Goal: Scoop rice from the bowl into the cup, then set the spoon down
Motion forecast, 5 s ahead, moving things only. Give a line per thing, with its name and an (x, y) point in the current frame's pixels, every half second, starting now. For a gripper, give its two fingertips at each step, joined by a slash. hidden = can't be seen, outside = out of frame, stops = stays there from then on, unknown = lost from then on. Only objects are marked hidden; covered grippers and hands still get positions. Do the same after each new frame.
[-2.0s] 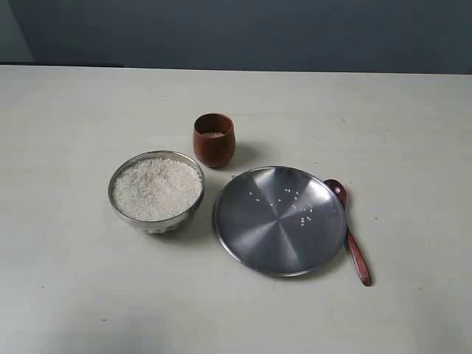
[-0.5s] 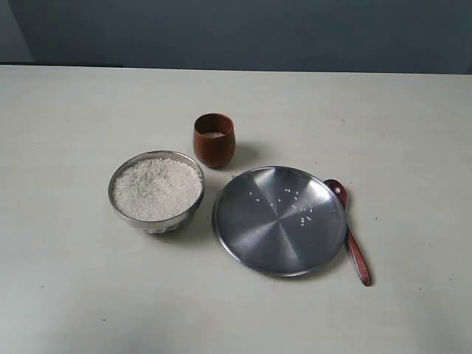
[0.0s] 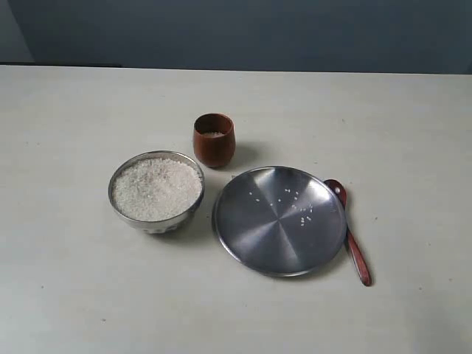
robot's right gripper: outside outside outside outside outside outside outside (413, 211)/(414, 211) (352, 219)/(375, 212) (361, 238)/(382, 234) (358, 264)/(378, 259)

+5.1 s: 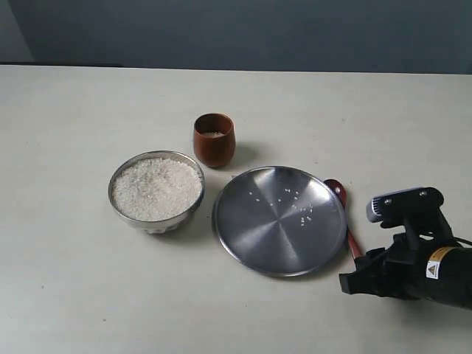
red-brown wooden spoon: (349, 232) (349, 232) (349, 232) (349, 232) (349, 232) (350, 228) (350, 209) (352, 196) stops
robot's right gripper: (358, 266)/(378, 261) (357, 263)/(376, 259) (359, 263)/(379, 258) (350, 266)/(369, 260) (351, 264)/(370, 258) (353, 262)/(365, 259) (359, 226)/(366, 225) (376, 212)/(376, 212) (381, 198)/(381, 198) (388, 207)/(388, 207) (381, 217)/(403, 205)

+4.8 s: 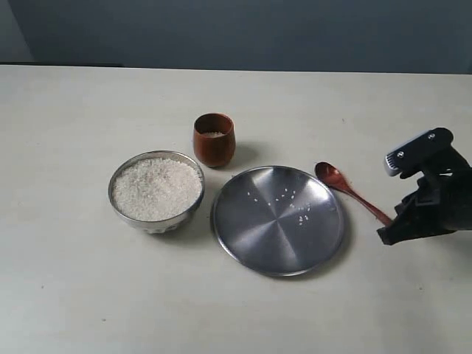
red-brown wooden spoon: (353, 195) (353, 195) (355, 194) (339, 191) (331, 181) (332, 180) (333, 181) (333, 181) (333, 181) (333, 181) (326, 155)
round steel plate: (277, 221) (277, 221) (277, 221) (277, 221) (277, 221) (277, 221) (277, 221) (271, 222) (266, 223) stops
robot's right gripper: (401, 212)/(405, 210) (381, 226)/(399, 215) (390, 230)/(407, 220) (367, 230)/(375, 225) (381, 174)/(382, 174) (390, 173)/(390, 173) (356, 199)/(376, 193) (334, 206)/(355, 199) (336, 201)/(344, 198) (330, 203)/(350, 196) (337, 202)/(346, 199)

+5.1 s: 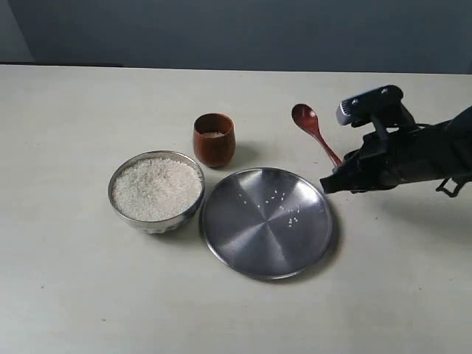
red-brown wooden spoon: (324, 145) (308, 136) (257, 136) (223, 165) (188, 195) (186, 197) (184, 198) (185, 199) (188, 200) (186, 190) (179, 178)
robot's right gripper: (334, 176)/(344, 172) (329, 166)/(338, 157) (277, 159)/(284, 146) (251, 161)/(255, 147) (240, 174)/(241, 160) (229, 185)/(230, 172) (220, 201)/(222, 187) (211, 207)/(215, 193) (207, 215)/(212, 202) (208, 212)/(216, 200) (195, 203)/(204, 190)

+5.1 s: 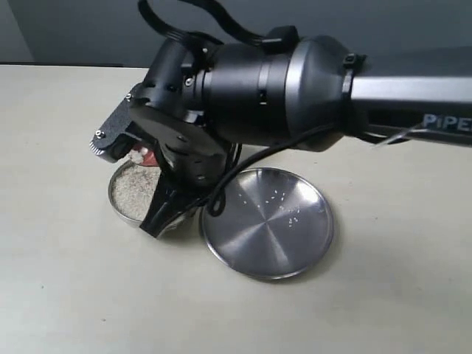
red-brown wooden spoon: (177, 176) (178, 168) (201, 131) (231, 112) (245, 122) (255, 125) (255, 126) (256, 125) (254, 125) (273, 170) (279, 213)
robot's right gripper: (194, 198)/(202, 186) (193, 197)/(203, 185) (213, 157)/(223, 148) (248, 130)/(258, 122) (251, 145)/(259, 136) (274, 145)/(281, 135) (267, 146)/(273, 135) (275, 143)/(280, 132) (276, 138)/(281, 126) (292, 153)/(303, 146) (285, 239)/(296, 233)

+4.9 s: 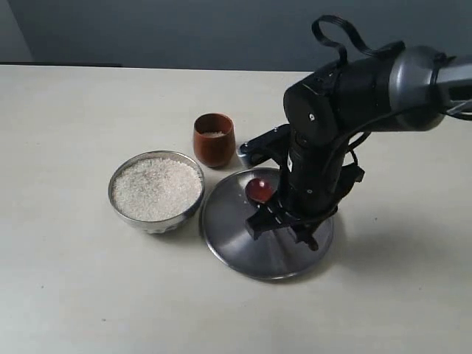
red-brown wooden spoon: (282, 214) (269, 209) (263, 211) (262, 215) stops
robot's right gripper: (292, 238)/(303, 232) (273, 232)/(283, 225) (269, 234)/(285, 224) (289, 190)/(294, 187) (328, 116)/(328, 116) (429, 43)/(429, 43) outside outside outside stops

